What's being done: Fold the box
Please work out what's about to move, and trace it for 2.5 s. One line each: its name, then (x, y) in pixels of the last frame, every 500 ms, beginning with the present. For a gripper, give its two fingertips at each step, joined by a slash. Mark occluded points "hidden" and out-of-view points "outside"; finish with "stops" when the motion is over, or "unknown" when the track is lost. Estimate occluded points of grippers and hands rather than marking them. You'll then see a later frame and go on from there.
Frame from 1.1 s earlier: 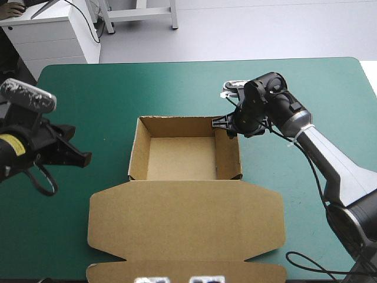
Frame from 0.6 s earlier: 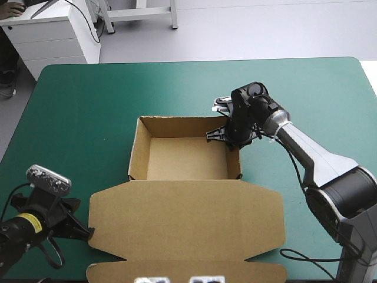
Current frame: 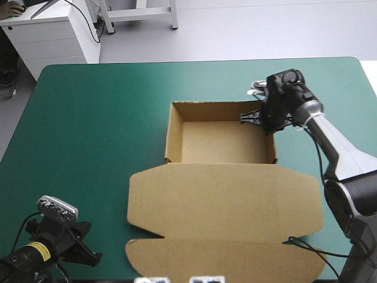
brown cardboard box: (224, 183) (271, 176) (317, 168) (338, 165) stops
left gripper: (88, 222)/(91, 225) (88, 221)/(91, 224) (88, 221)/(91, 224) (89, 220)/(92, 223) (91, 218)/(94, 221) (93, 217)/(96, 219)
right gripper: (266, 135)/(273, 133) outside outside outside outside (337, 218)/(340, 215)

